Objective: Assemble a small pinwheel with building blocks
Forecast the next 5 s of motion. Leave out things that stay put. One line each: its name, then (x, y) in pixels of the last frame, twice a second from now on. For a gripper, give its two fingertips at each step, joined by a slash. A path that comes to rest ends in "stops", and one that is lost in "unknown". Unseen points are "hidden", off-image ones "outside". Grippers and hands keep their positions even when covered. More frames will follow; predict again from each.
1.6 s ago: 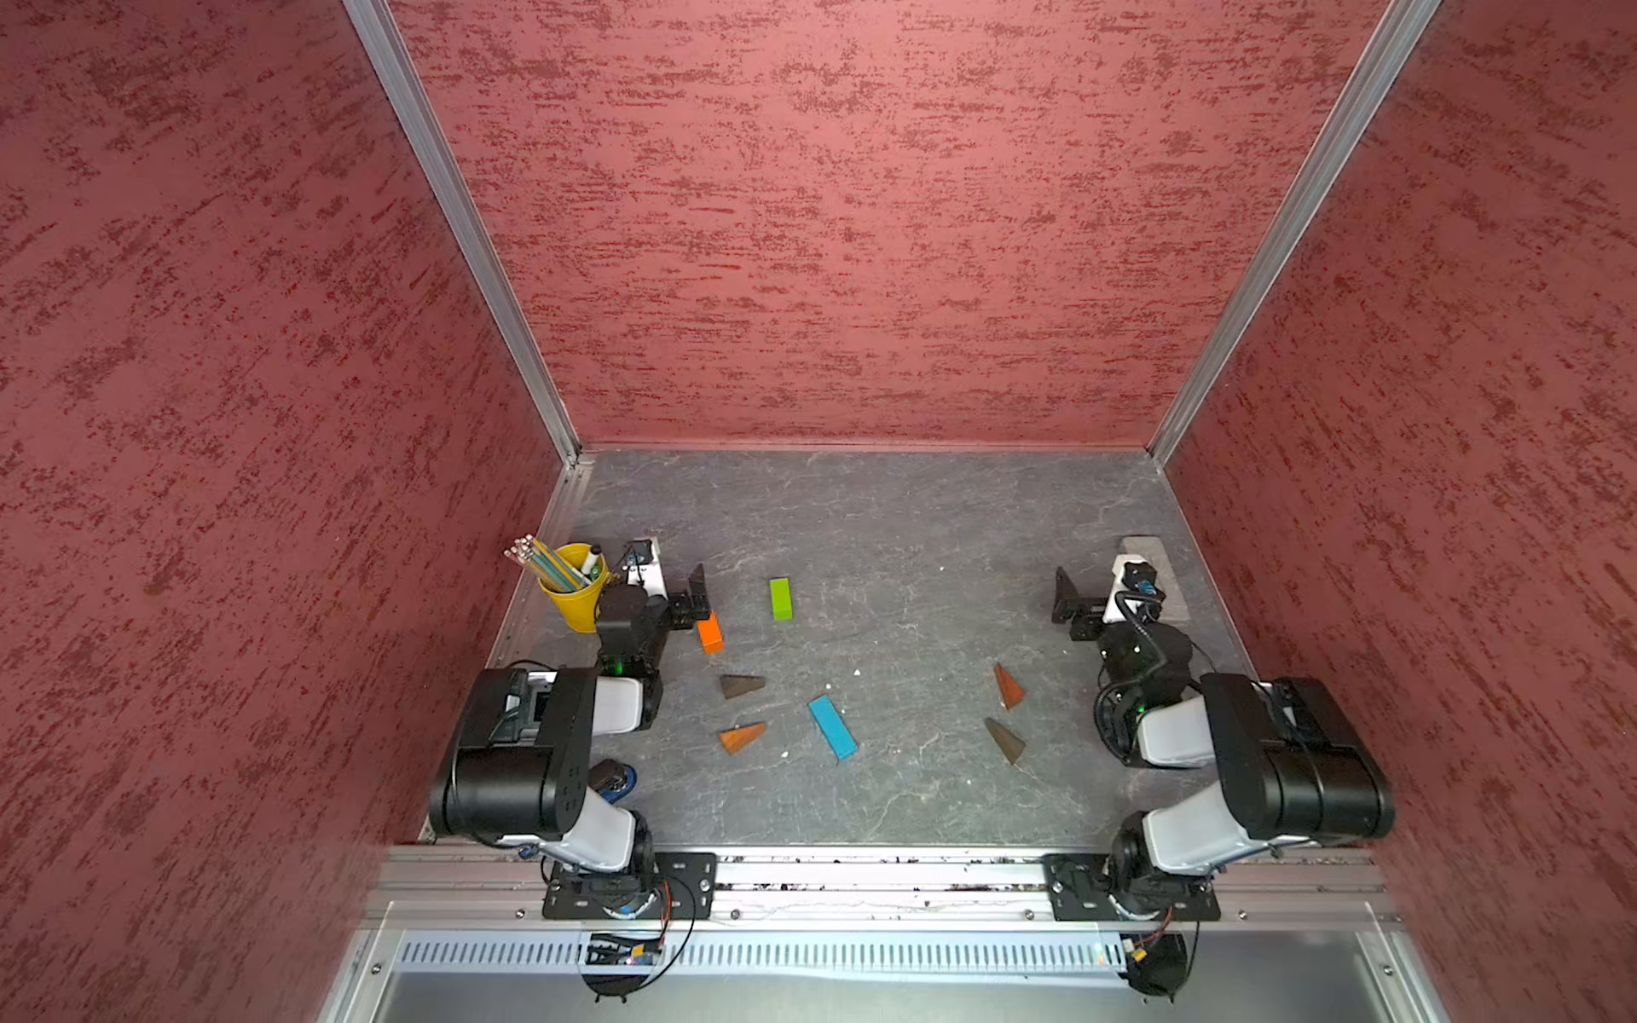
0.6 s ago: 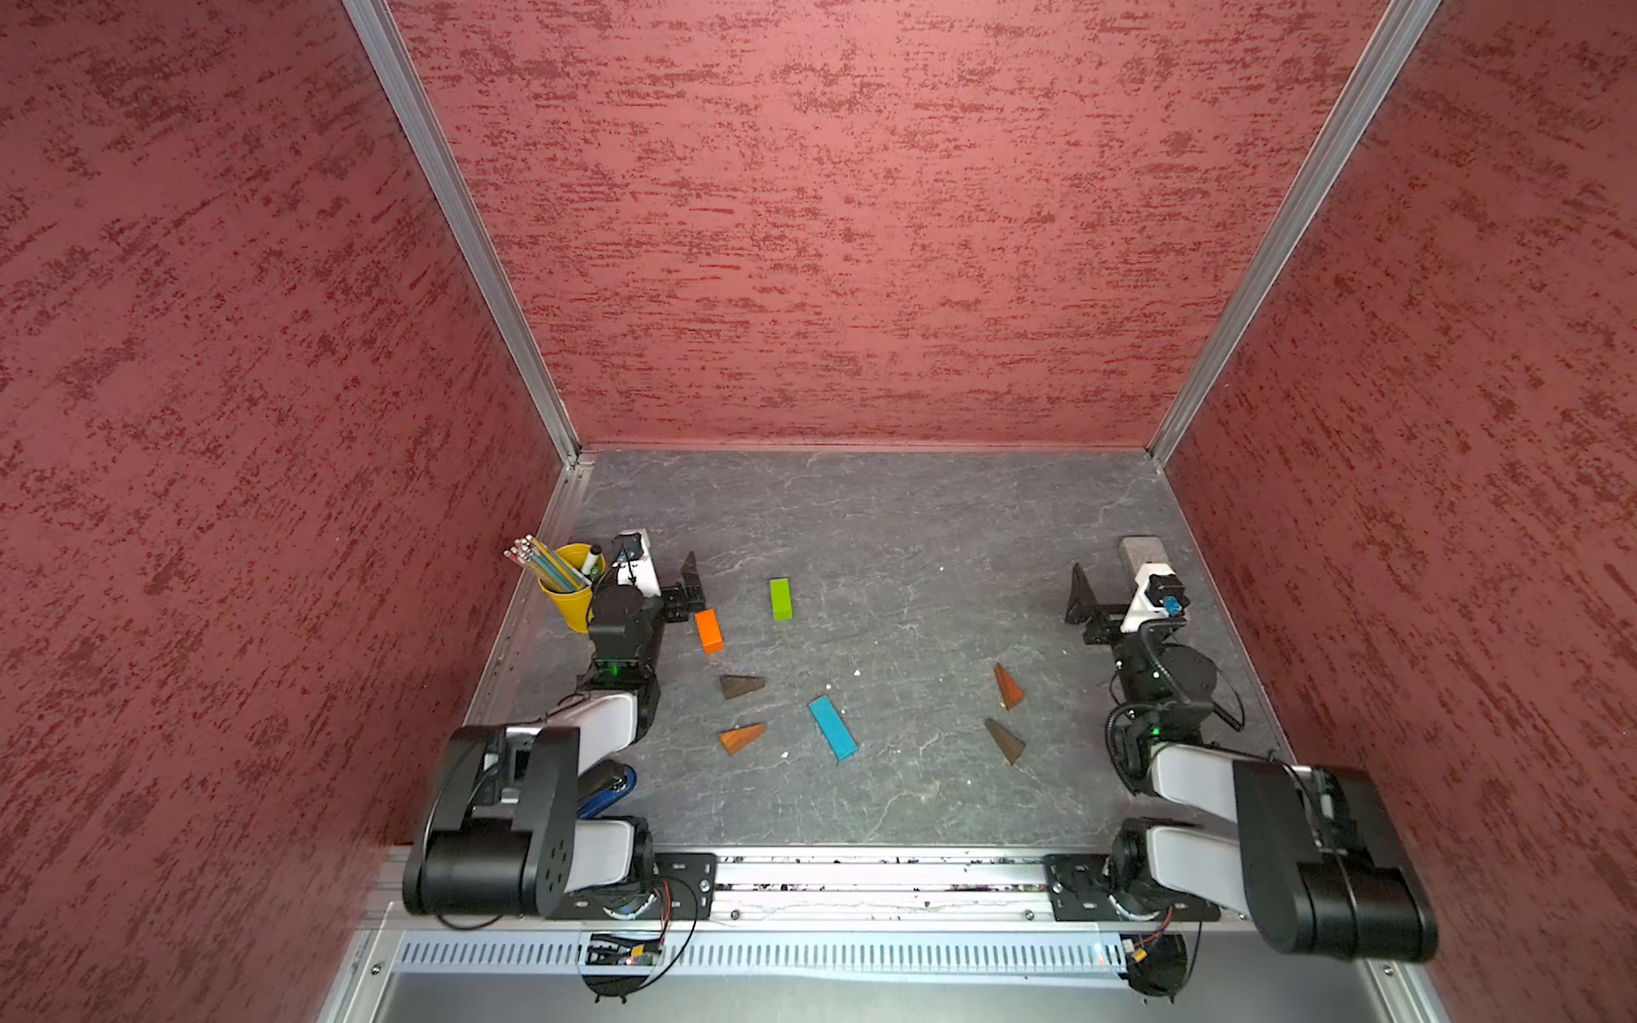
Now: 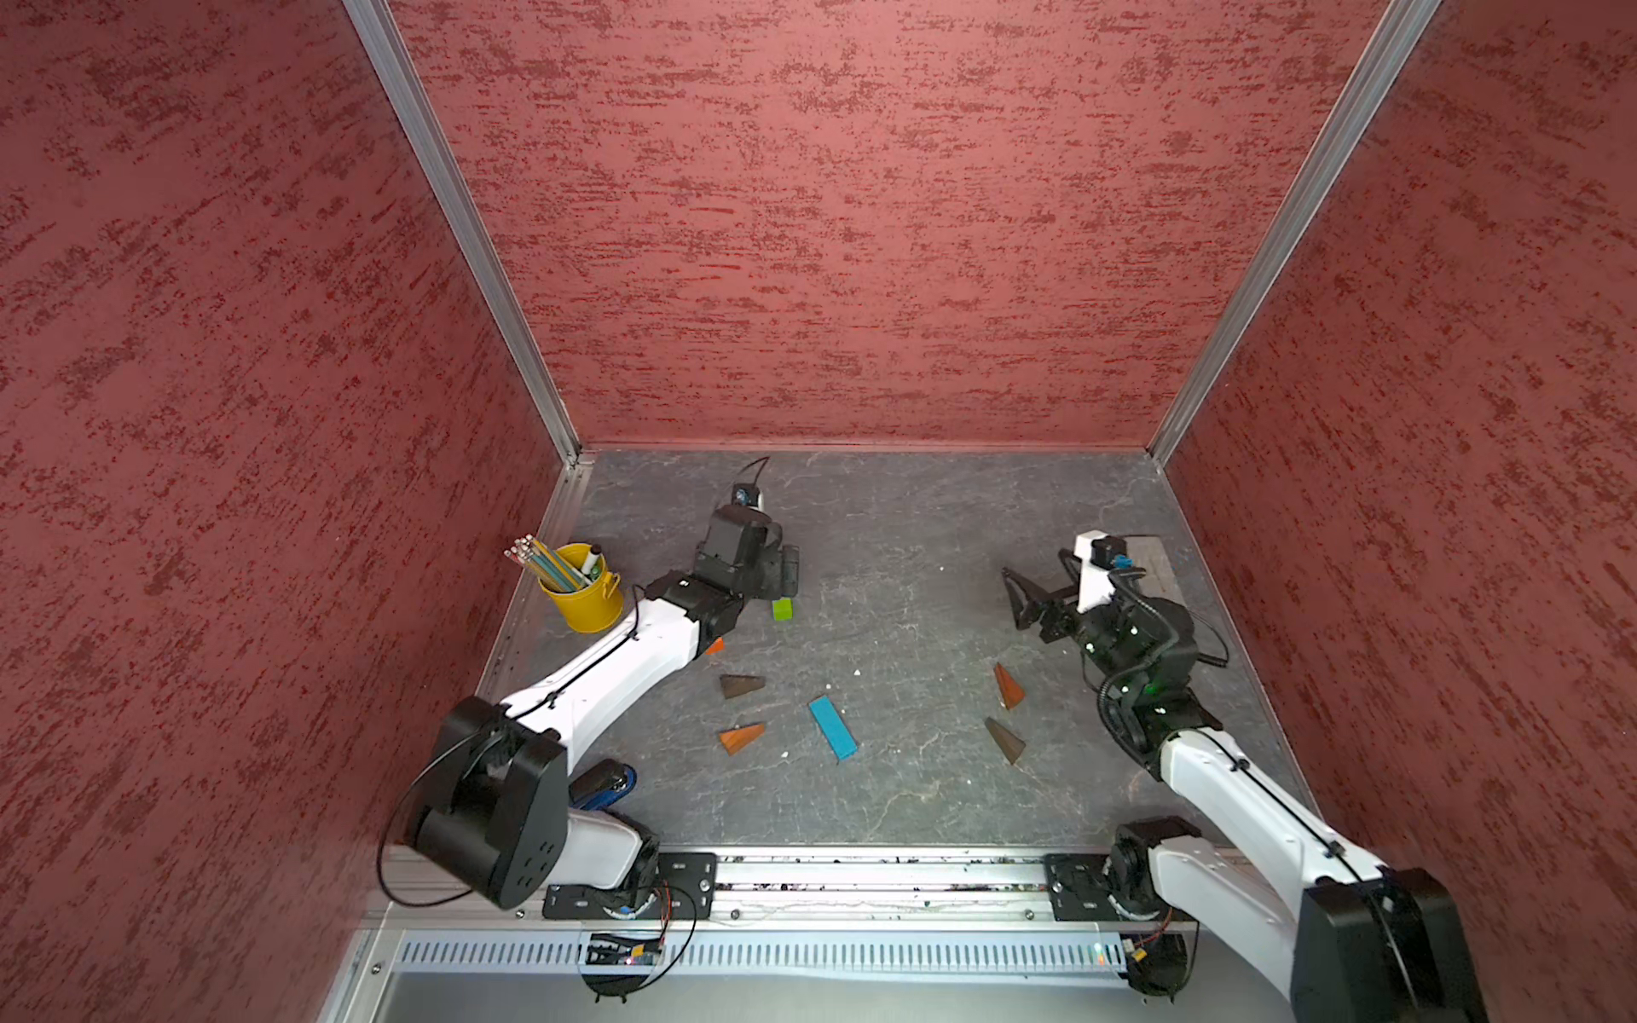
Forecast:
green rectangular block: (780, 598) (780, 598) (780, 598) (780, 598) (780, 598) hidden hidden hidden (851, 608) stops
robot's left gripper: (728, 552)/(787, 555) (752, 597)/(803, 595) (756, 598)/(798, 595) (765, 594)/(801, 593) (770, 600)/(796, 599) (785, 595)/(802, 596) (860, 603)/(867, 618) (852, 605)/(853, 621) (848, 597)/(848, 613) (846, 594)/(846, 620) (823, 568)/(834, 622)
robot's right gripper: (1005, 568)/(1059, 551) (931, 604)/(975, 577) (921, 611)/(963, 583) (921, 612)/(963, 584) (918, 619)/(959, 591) (880, 660)/(916, 619) (893, 665)/(930, 617) (893, 682)/(931, 633) stops

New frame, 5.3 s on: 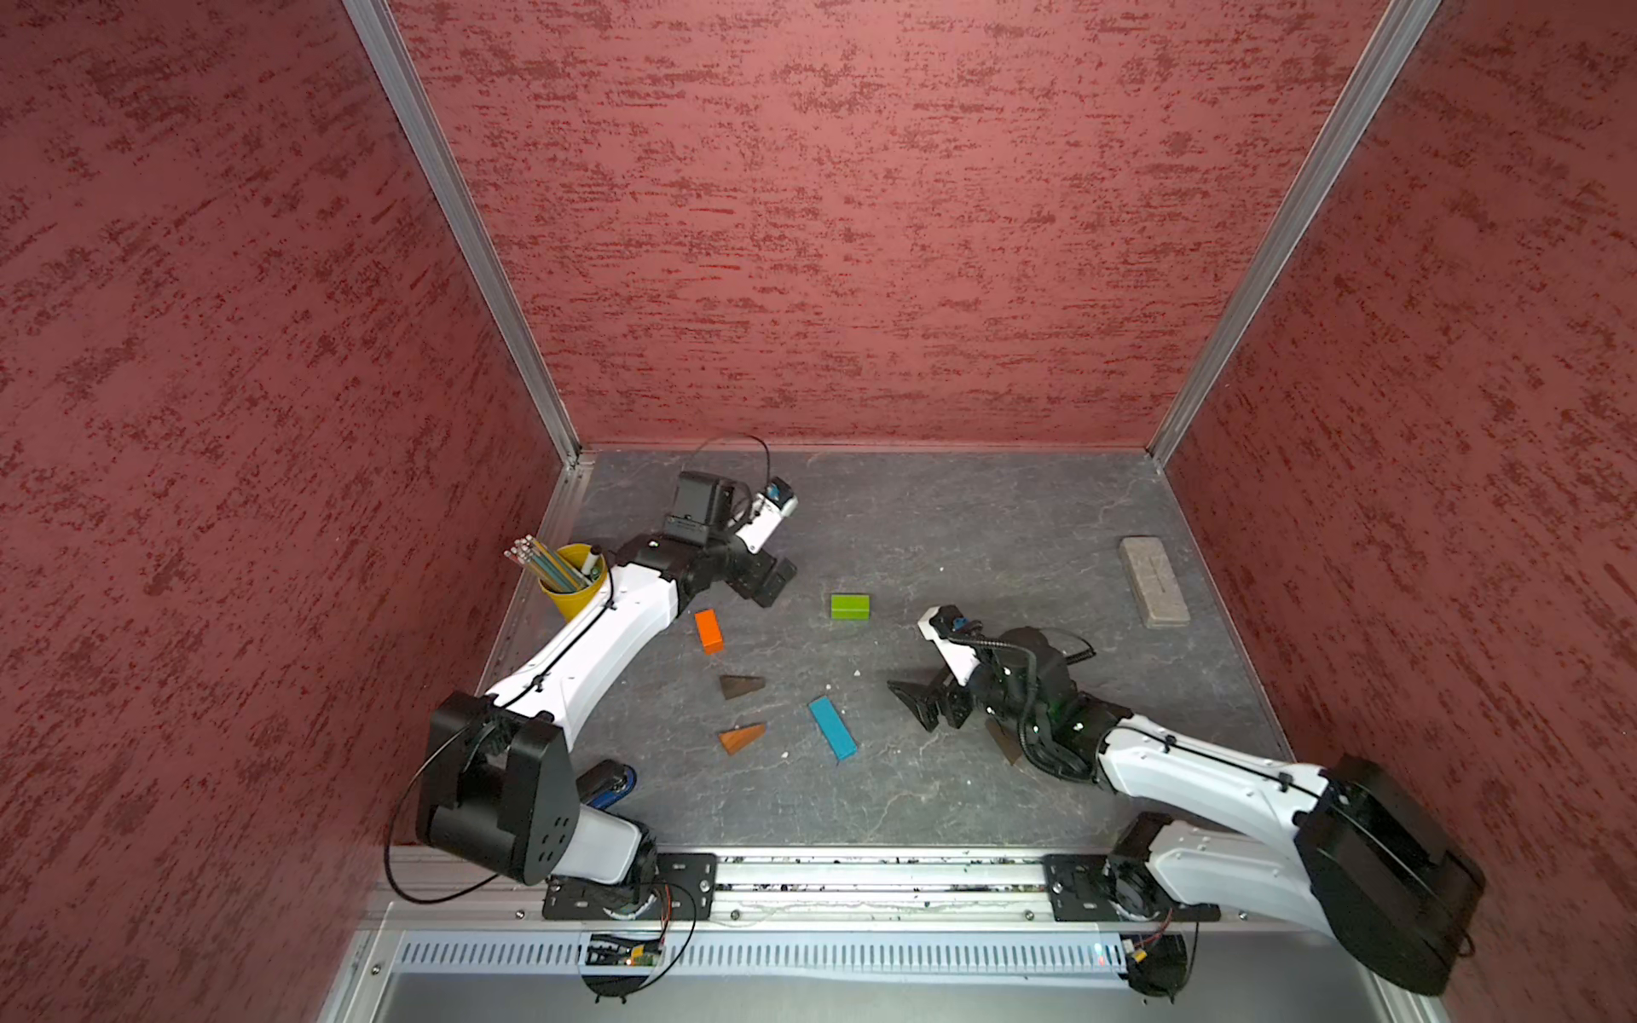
orange rectangular block: (708, 632) (708, 632) (708, 632) (708, 632) (729, 622) (780, 597) (831, 573) (843, 572) (849, 582) stops
robot's left gripper: (747, 533)/(793, 573) (676, 623)/(723, 619) (682, 636)/(719, 628) (694, 637)/(722, 631) (703, 633)/(721, 630) (783, 541)/(796, 551) (832, 559)/(835, 575) (837, 566)/(836, 582) (847, 570)/(846, 585) stops

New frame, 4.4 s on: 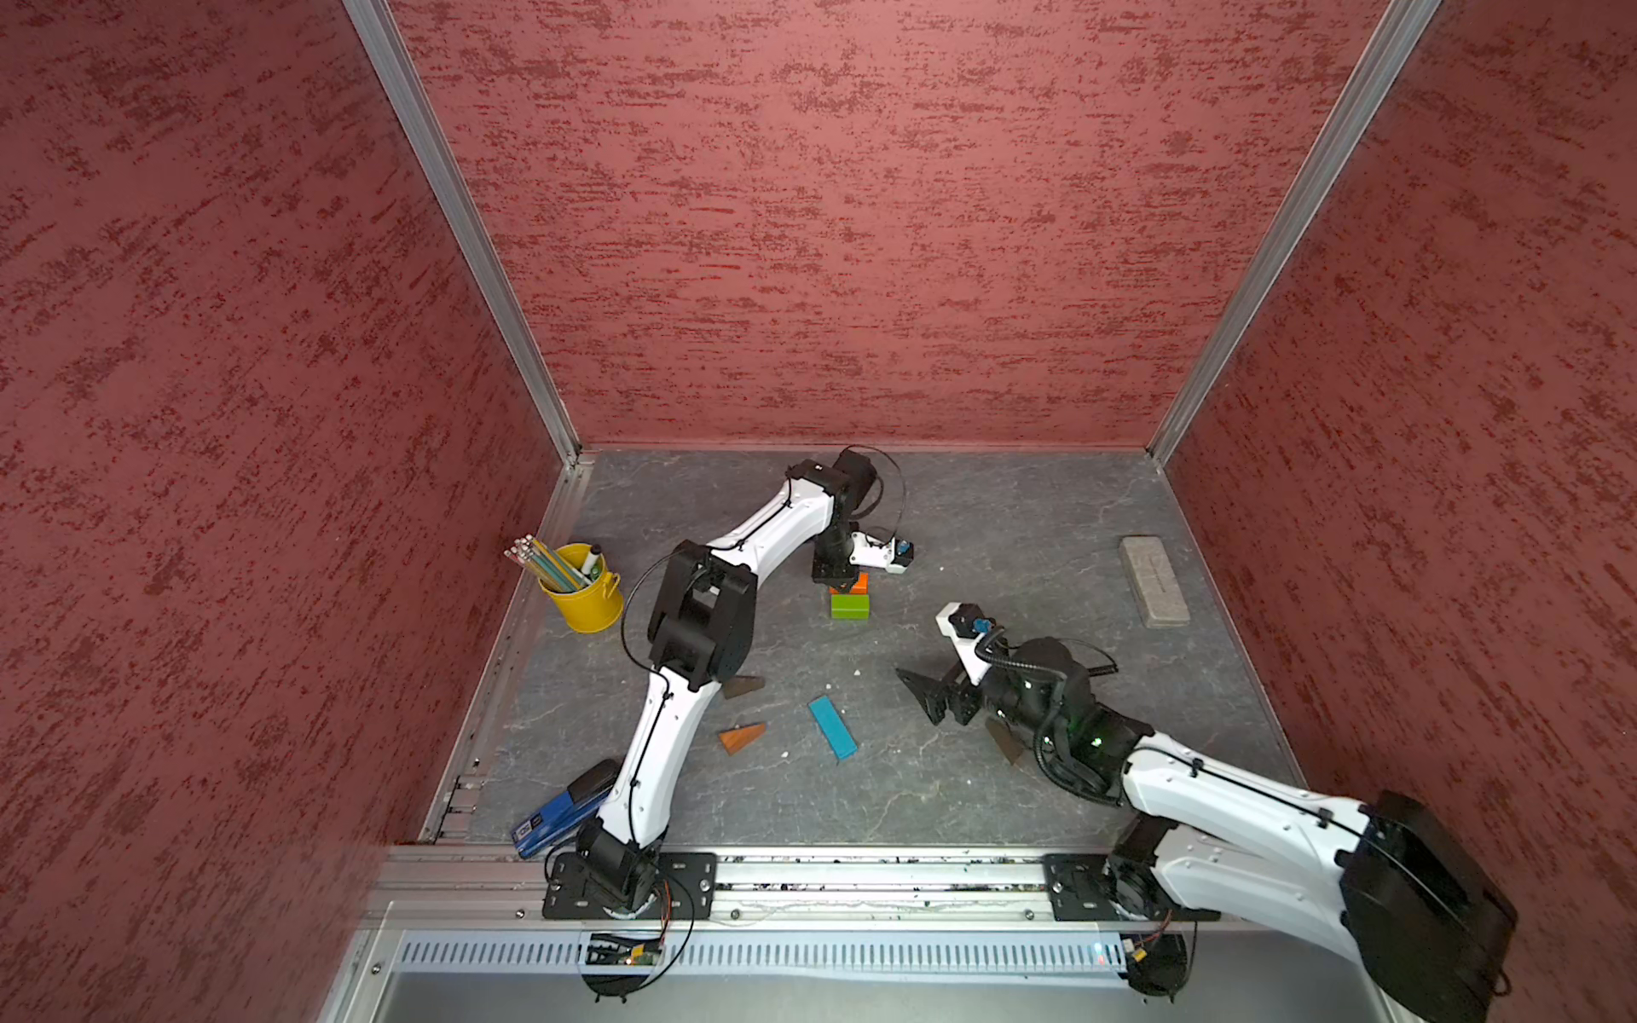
robot's left gripper: (846, 573)/(845, 589) (847, 575)/(846, 592) (849, 576)/(848, 595) (849, 558)/(851, 575) (846, 558)/(847, 575) (847, 564)/(848, 581) (847, 564)/(849, 580) (766, 551)/(777, 582) (737, 626)/(740, 662) (736, 655)/(733, 693) (737, 666)/(732, 703)
robot's right gripper: (897, 672)/(941, 626) (897, 672)/(941, 626) (897, 672)/(941, 626) (897, 672)/(941, 626) (897, 673)/(940, 627) (897, 673)/(940, 627) (897, 673)/(940, 627) (887, 677)/(929, 632) (875, 684)/(911, 632) (863, 705)/(896, 647) (856, 721)/(885, 661)

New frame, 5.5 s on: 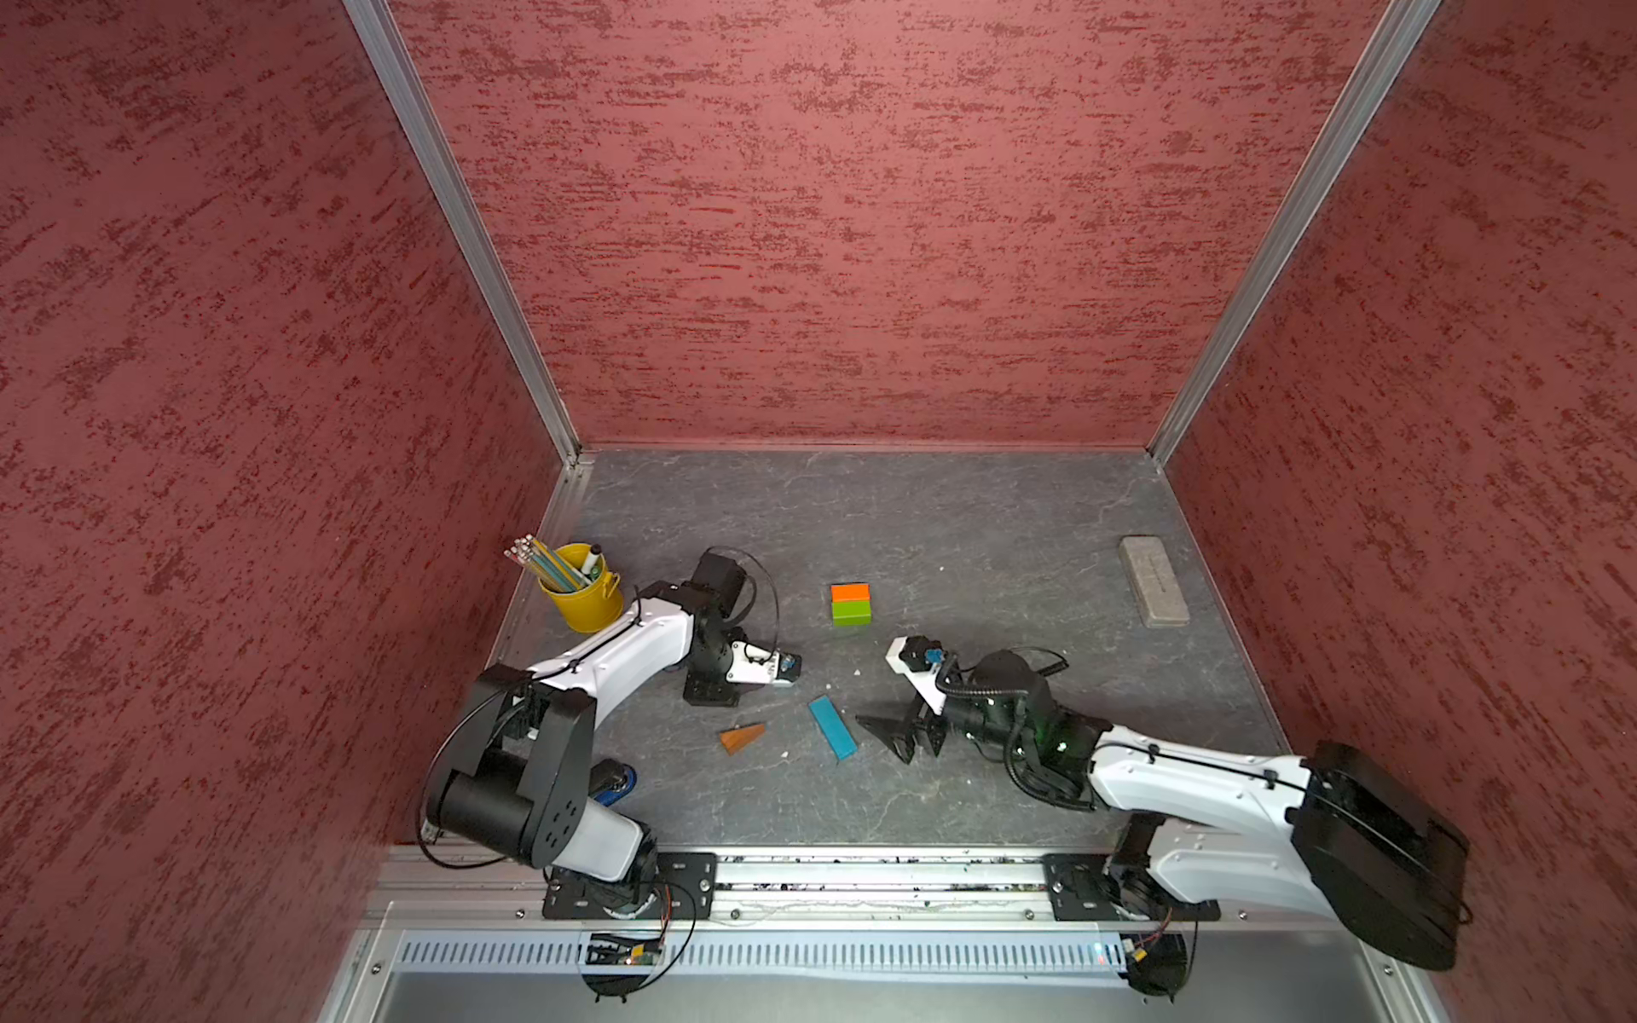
dark brown wedge block: (742, 685) (742, 685) (742, 685) (743, 677) (753, 626) (775, 558) (788, 563) (801, 567) (806, 574) stops
robot's left gripper: (737, 671)/(731, 706) (736, 670)/(731, 701) (735, 673)/(731, 698) (735, 677)/(733, 694) (743, 637)/(743, 652) (780, 552)/(778, 565) (808, 553)/(804, 565) (808, 560)/(803, 572) (812, 564)/(807, 576) (811, 566)/(804, 580) (810, 571)/(805, 590)
robot's right gripper: (856, 720)/(886, 660) (856, 720)/(886, 660) (858, 722)/(888, 662) (858, 720)/(889, 660) (869, 708)/(902, 646) (885, 690)/(919, 628) (898, 661)/(936, 607) stops

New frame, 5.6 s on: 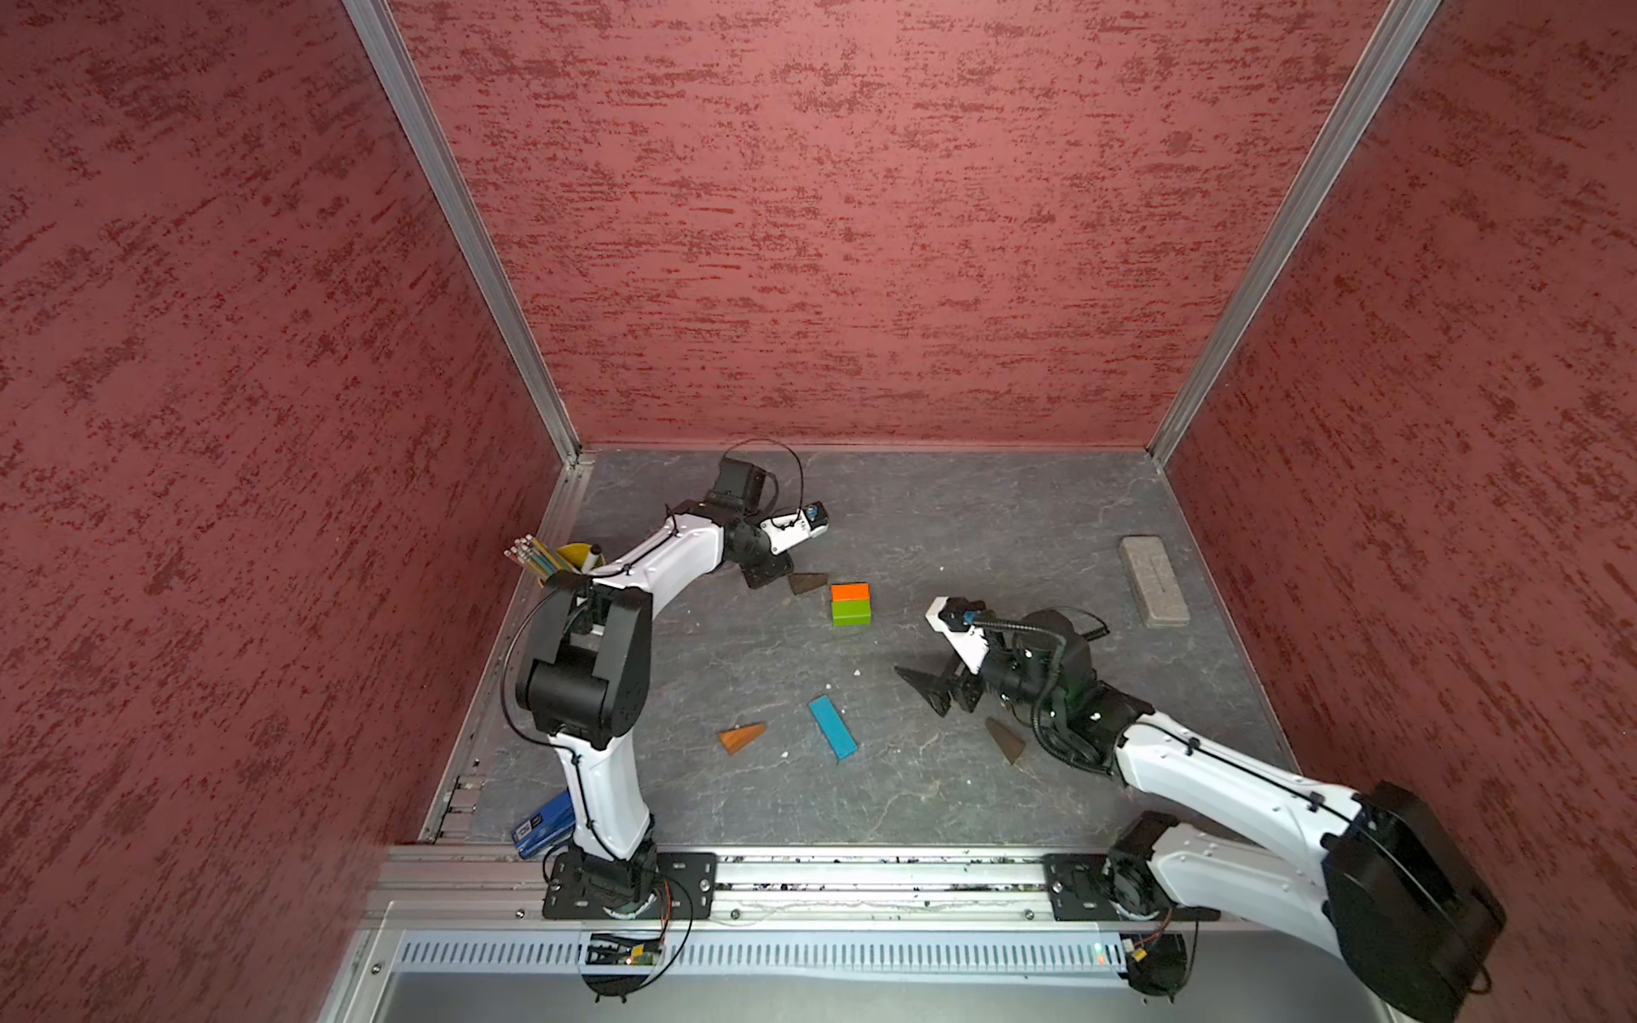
robot's left gripper: (780, 548)/(790, 571) (782, 581)/(799, 597) (782, 585)/(798, 596) (788, 572)/(802, 583) (791, 570)/(803, 582) (798, 558)/(807, 571) (804, 562)/(812, 576) (808, 552)/(814, 567) (802, 555)/(808, 570) stops

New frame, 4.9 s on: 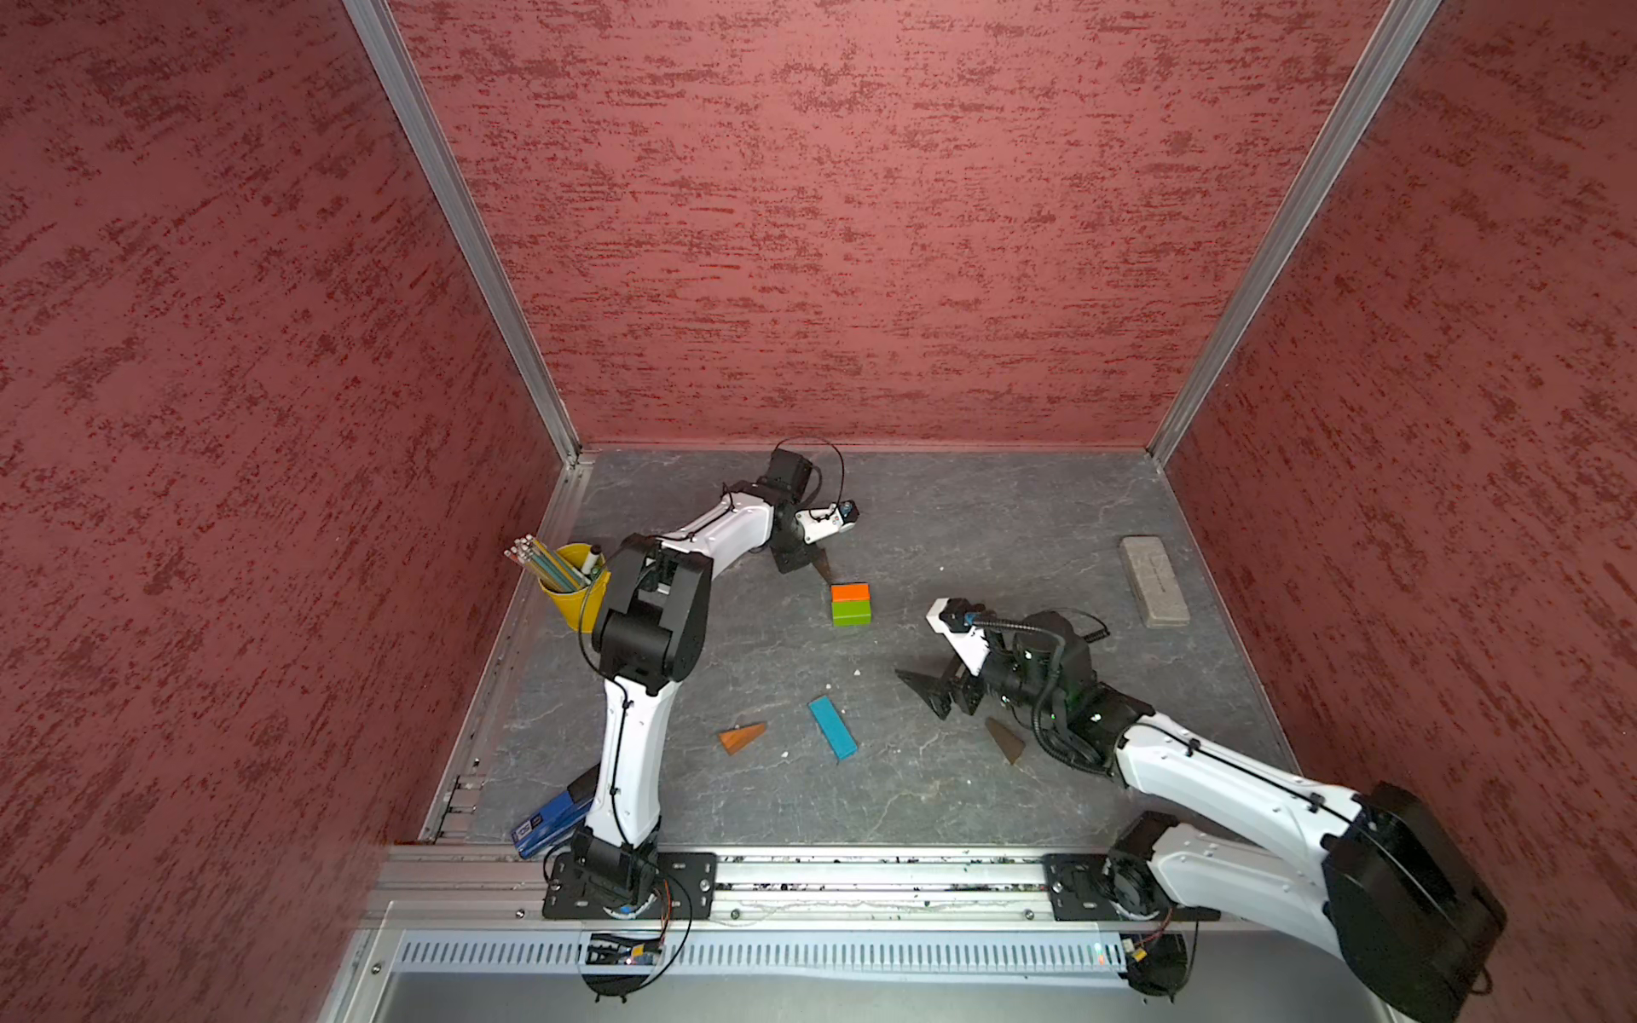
orange wedge block: (739, 737) (739, 737) (739, 737) (739, 737) hidden hidden hidden (775, 642) (789, 624) (799, 618) (806, 617)
robot's left gripper: (800, 542)/(806, 558) (745, 581)/(759, 611) (733, 703)/(740, 740) (731, 719)/(735, 756) (729, 722)/(733, 757) (727, 727)/(729, 757) (728, 731)/(730, 749) (750, 666)/(754, 680) (777, 627)/(780, 640) (790, 623)/(793, 637) (791, 628)/(794, 641)
robot's right gripper: (897, 671)/(932, 617) (897, 672)/(931, 618) (900, 684)/(935, 631) (902, 684)/(936, 631) (896, 702)/(924, 644) (886, 729)/(907, 666) (887, 725)/(910, 662) (898, 692)/(934, 639) (908, 671)/(949, 625) stops

